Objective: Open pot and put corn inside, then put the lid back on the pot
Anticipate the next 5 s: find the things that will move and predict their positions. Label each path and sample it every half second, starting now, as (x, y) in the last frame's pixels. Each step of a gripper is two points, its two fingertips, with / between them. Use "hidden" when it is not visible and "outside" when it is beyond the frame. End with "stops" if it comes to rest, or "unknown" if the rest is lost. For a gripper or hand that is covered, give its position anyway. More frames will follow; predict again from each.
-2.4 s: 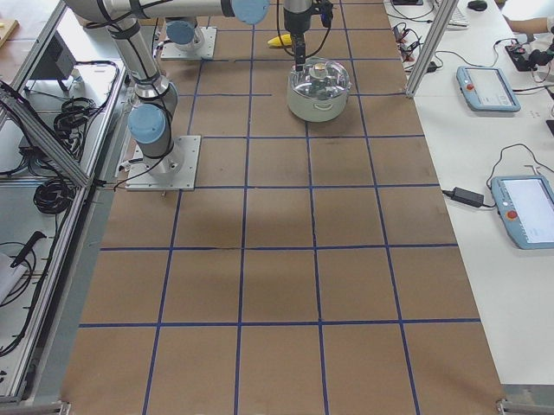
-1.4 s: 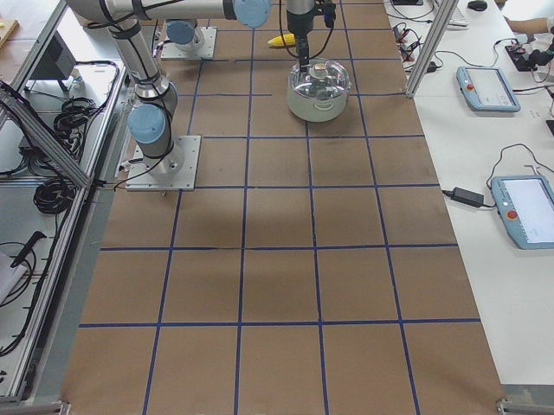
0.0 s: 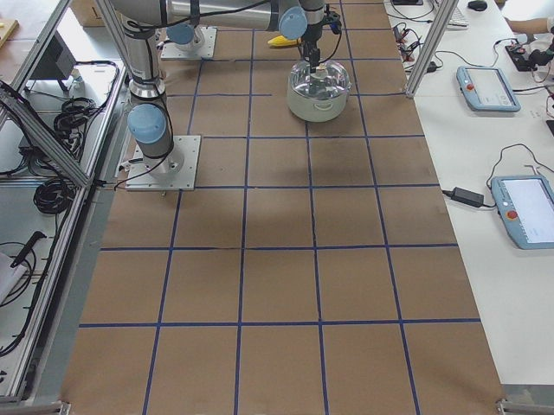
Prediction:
robot's left gripper: outside outside outside outside outside/(296, 3) (299, 12)/(303, 21) (294, 21)/(300, 30) (291, 27)/(299, 36) (293, 35)/(300, 44) (296, 38)/(300, 43) (298, 33)/(301, 36)
robot's right gripper: (306, 58)/(312, 73) (307, 62)/(313, 76) (316, 56)/(324, 70) (324, 57)/(327, 71) (326, 61)/(326, 76) (320, 60)/(320, 75) (318, 62)/(319, 76) (320, 62)/(322, 75) (321, 67)/(322, 75) (321, 68)/(322, 76) (320, 62)/(320, 70)

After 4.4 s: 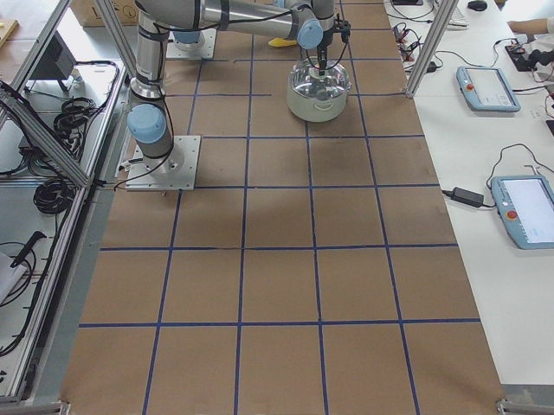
glass pot lid: (319, 78) (319, 71) (317, 64) (305, 67) (293, 69) (285, 72) (287, 74) (289, 76) (295, 77) (302, 78) (307, 78)
yellow corn cob: (284, 41) (285, 32) (286, 25) (297, 32) (307, 38) (315, 49) (317, 68) (320, 87) stops
robot's left gripper: (296, 37)/(301, 44) (298, 34)/(301, 37) (299, 22)/(301, 25) (305, 8)/(309, 11) (315, 29)/(319, 30) (322, 48)/(326, 49) (318, 52)/(330, 54) (318, 38)/(330, 42) (315, 10)/(322, 16) outside outside
robot's right gripper: (321, 68)/(322, 76) (320, 63)/(321, 71) (319, 51)/(320, 59) (321, 51)/(323, 60) (304, 55)/(305, 65) (285, 57)/(287, 67) (288, 61)/(289, 70) (292, 61)/(293, 70) (301, 61)/(302, 70) (306, 62)/(307, 71) (307, 64)/(309, 72)

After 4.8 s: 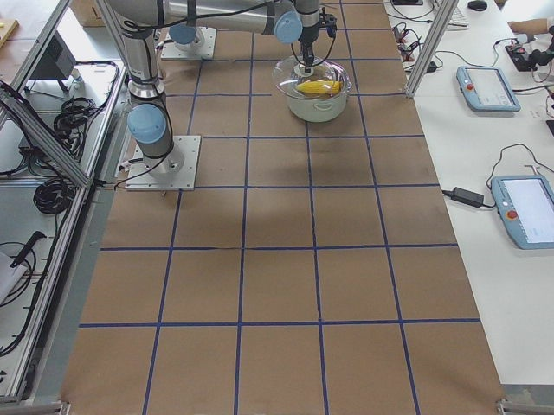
glass pot lid: (306, 79) (310, 77) (313, 76) (314, 75) stops
robot's left gripper: outside outside outside outside outside outside outside outside outside/(299, 3) stops
robot's right gripper: (306, 65)/(308, 73) (313, 61)/(315, 69) (313, 61)/(316, 69) (314, 62)/(316, 70) (315, 63)/(317, 71) (316, 64)/(319, 72) (317, 65)/(320, 73) (317, 65)/(320, 73) (318, 65)/(321, 73) (321, 59)/(326, 70) (330, 56)/(335, 69)

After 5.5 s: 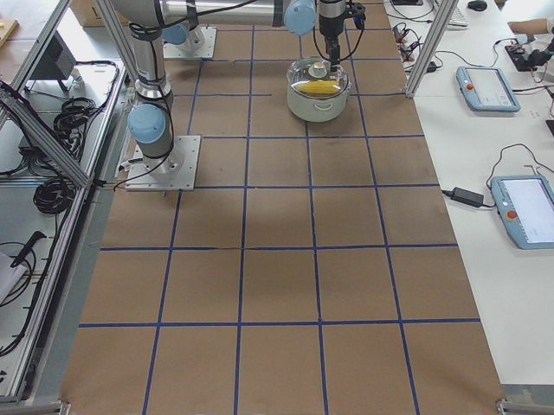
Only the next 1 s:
robot's right gripper: (330, 55)/(334, 71) (301, 57)/(302, 75) (293, 55)/(293, 73)

